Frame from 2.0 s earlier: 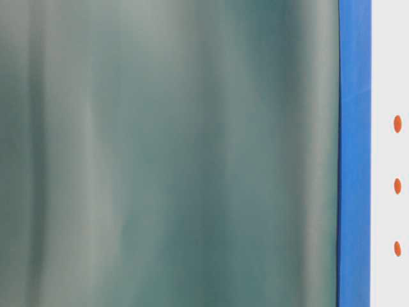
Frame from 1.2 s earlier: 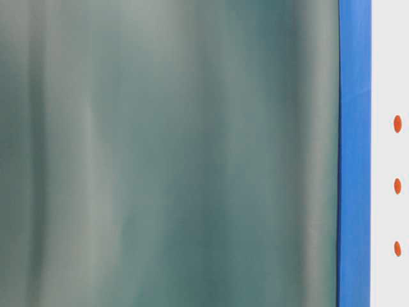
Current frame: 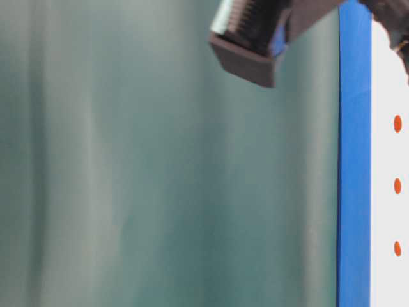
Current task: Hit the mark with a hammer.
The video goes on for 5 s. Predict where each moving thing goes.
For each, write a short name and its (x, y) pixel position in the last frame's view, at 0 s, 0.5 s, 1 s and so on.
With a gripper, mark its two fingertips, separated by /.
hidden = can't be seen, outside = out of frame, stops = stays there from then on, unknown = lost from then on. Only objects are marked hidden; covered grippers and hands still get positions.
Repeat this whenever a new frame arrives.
wooden mallet: hidden hidden hidden (369, 230) (314, 212) (271, 200) (211, 204) (196, 207) (192, 210) stops
robot's left gripper: outside outside outside outside outside outside outside outside outside outside (163, 270)/(122, 280)
robot's right gripper: outside outside outside (385, 139)/(383, 141) (318, 168)/(316, 167) (273, 162)/(271, 160) (213, 173)/(204, 172) (207, 176)/(197, 176) (201, 177)/(191, 177) stops

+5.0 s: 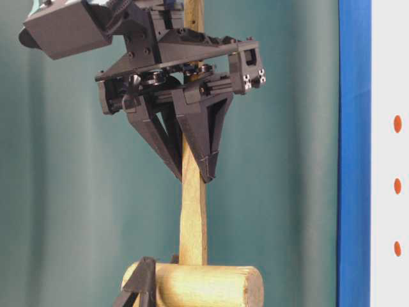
wooden mallet: (193, 210) (200, 210) (215, 212) (242, 217) (247, 216) (244, 214) (244, 212) (248, 182) (252, 154) (248, 172) (283, 187)
robot's left gripper: (164, 271)/(124, 280) (163, 273)/(140, 277) (161, 274)/(139, 279) (171, 276)/(169, 284) (170, 278)/(173, 287) (166, 277)/(168, 287) (166, 277)/(168, 288) (156, 279)/(157, 298) outside outside outside
robot's right gripper: (202, 176)/(192, 176) (210, 175)/(200, 175) (232, 173)/(187, 171) (260, 163)/(217, 168) (265, 171)/(238, 166) (273, 178)/(271, 177) (274, 178)/(272, 177) (279, 163)/(278, 163) (272, 109)/(271, 108) (270, 131)/(269, 130) (317, 143)/(316, 142)

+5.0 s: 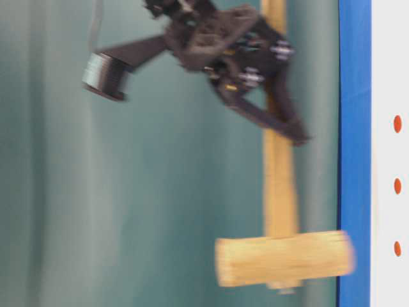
wooden mallet: (281, 187) (341, 184) (308, 148) (297, 122) (300, 103) (275, 65) (335, 57) (289, 68) (275, 112) (271, 175) (271, 187)
robot's right gripper: (312, 144)/(310, 142) (363, 137)/(361, 135) (283, 80)/(282, 79) (386, 65)/(385, 64) (301, 50)/(300, 49) (289, 17)/(288, 17) outside (297, 10)/(297, 10) (293, 65)/(293, 64) (290, 151)/(289, 150) (290, 151)/(289, 150)

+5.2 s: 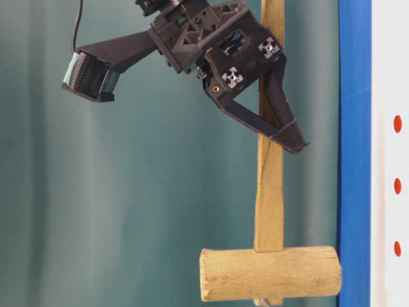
wooden mallet: (270, 192) (271, 192) (272, 193) (275, 195) (284, 202) (317, 225) (299, 214) (261, 217) (260, 217) (262, 214) (257, 196)
robot's left gripper: outside (206, 261)/(204, 273) (211, 250)/(211, 258) (211, 251)/(211, 257) (214, 252)/(215, 258) (239, 262)/(236, 266) (254, 268)/(224, 256) (228, 274)/(191, 264) (228, 273)/(190, 264) (238, 276)/(179, 261) (244, 295)/(178, 279)
robot's right gripper: (291, 151)/(290, 150) (291, 151)/(290, 150) (293, 151)/(293, 150) (294, 151)/(293, 150) (288, 158)/(285, 150) (279, 165)/(272, 147) (281, 164)/(268, 151) (309, 178)/(280, 169) (300, 177)/(295, 176) (301, 177)/(296, 176) (294, 153)/(290, 152)

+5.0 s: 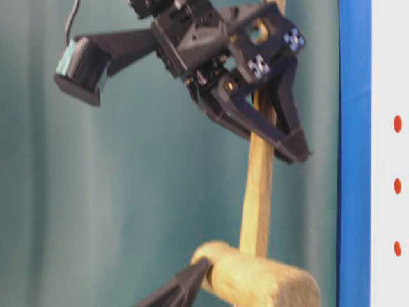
wooden mallet: (257, 198) (251, 138) (269, 131) (359, 153) (392, 275) hidden hidden hidden hidden hidden hidden
robot's left gripper: (243, 292)/(178, 276) outside outside outside outside outside outside outside outside stops
robot's right gripper: (294, 156)/(290, 155) (289, 82)/(286, 83) (323, 53)/(321, 56) outside outside outside outside outside outside (395, 154)/(369, 146) (300, 159)/(298, 144)

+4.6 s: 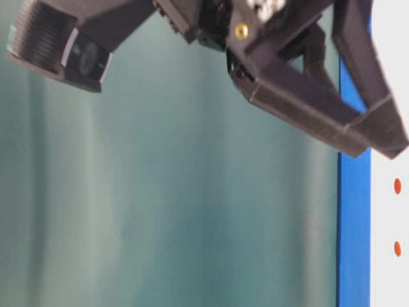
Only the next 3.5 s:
robot's right gripper: (380, 159)/(359, 147) (294, 154)/(293, 141) (226, 74)/(234, 75) outside outside outside stops

